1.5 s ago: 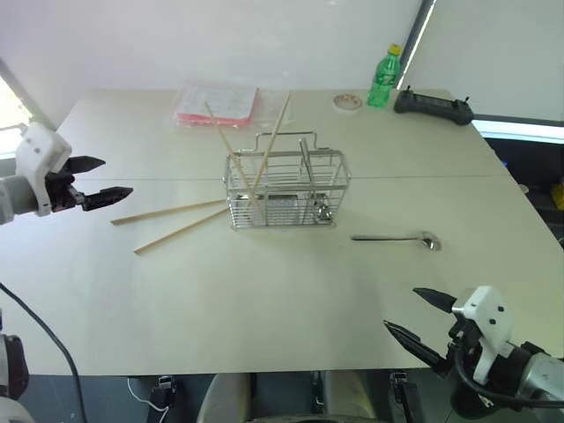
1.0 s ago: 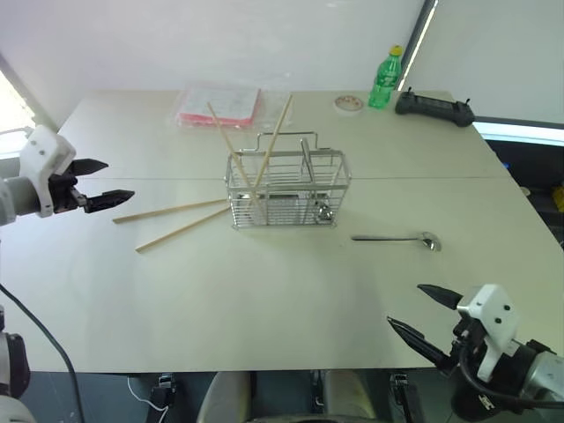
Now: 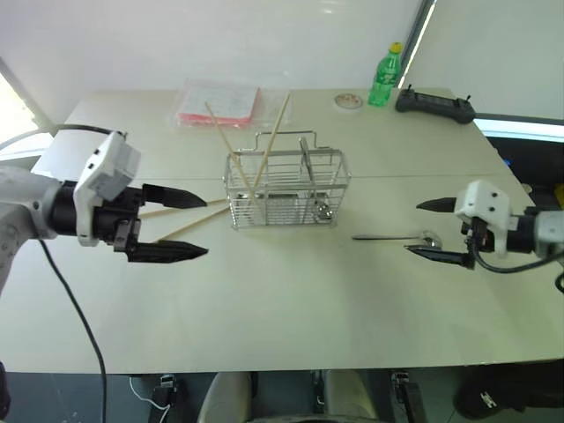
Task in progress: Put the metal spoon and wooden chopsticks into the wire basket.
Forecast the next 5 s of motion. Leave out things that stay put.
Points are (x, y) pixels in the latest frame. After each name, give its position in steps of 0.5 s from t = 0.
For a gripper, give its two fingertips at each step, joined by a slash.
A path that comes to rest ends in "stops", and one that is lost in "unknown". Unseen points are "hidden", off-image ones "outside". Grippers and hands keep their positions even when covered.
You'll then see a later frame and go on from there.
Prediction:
metal spoon: (397, 240) (395, 238) (393, 237) (372, 190) (345, 137) (317, 85) (313, 132) (316, 173) (316, 175) (323, 175) (323, 175)
left gripper: (207, 204)/(209, 251) (230, 212)/(231, 263) (254, 220)/(253, 274) (254, 198)/(257, 250) (254, 173)/(260, 223) (254, 148)/(264, 197) (246, 143)/(256, 190) (235, 139)/(247, 184) (145, 167)/(158, 203) (197, 183)/(204, 212) (202, 179)/(211, 208)
right gripper: (416, 206)/(405, 247) (407, 217)/(401, 243) (398, 227)/(397, 240) (377, 193)/(375, 198) (350, 148)/(348, 152) (323, 102)/(320, 107) (344, 109)/(332, 123) (382, 101)/(356, 128) (383, 167)/(371, 210) (381, 191)/(364, 234) (389, 201)/(367, 241)

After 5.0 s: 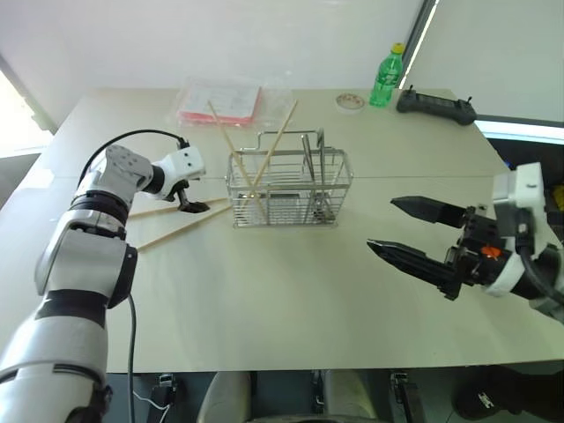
wooden chopstick: (169, 211) (170, 211) (171, 212) (181, 173) (208, 75) (246, 50) (268, 115) (269, 159) (275, 158) stops
wooden chopstick: (184, 229) (184, 229) (184, 229) (184, 229) (184, 229) (184, 229) (184, 229) (186, 228) (195, 225) stops
left gripper: (202, 179)/(211, 208) (203, 186)/(209, 205) (203, 193)/(208, 202) (208, 156)/(211, 160) (220, 58)/(225, 60) (248, 13)/(253, 14) (272, 66)/(281, 70) (243, 78)/(269, 89) (182, 119)/(195, 153) (211, 189)/(215, 219) (220, 194)/(224, 213)
right gripper: (389, 201)/(367, 241) (397, 193)/(372, 233) (405, 186)/(378, 224) (402, 192)/(376, 230) (395, 210)/(372, 249) (392, 220)/(369, 257) (393, 216)/(370, 252) (393, 210)/(370, 246) (387, 221)/(365, 257) stops

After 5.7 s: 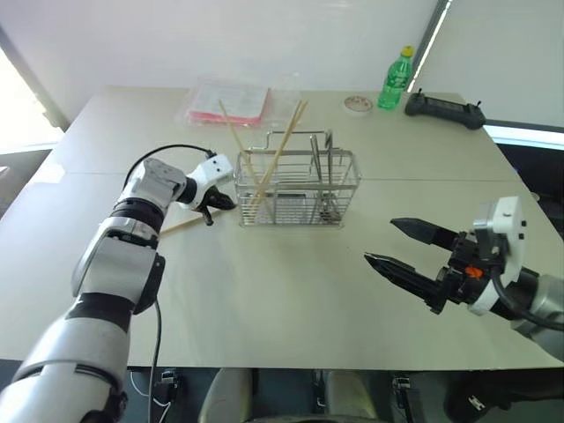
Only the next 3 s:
wooden chopstick: (194, 221) (180, 142) (175, 31) (228, 48) (265, 90) (275, 126) (271, 156)
left gripper: (233, 202)/(236, 206) (194, 108)/(197, 113) (166, 14)/(170, 16) (231, 5)/(235, 7) (275, 37)/(279, 41) (268, 62)/(282, 71) (221, 56)/(249, 86)
right gripper: (389, 221)/(364, 255) (389, 222)/(365, 256) (387, 224)/(364, 260) (385, 226)/(362, 261) (389, 227)/(364, 260) (398, 218)/(373, 251) (411, 189)/(388, 227)

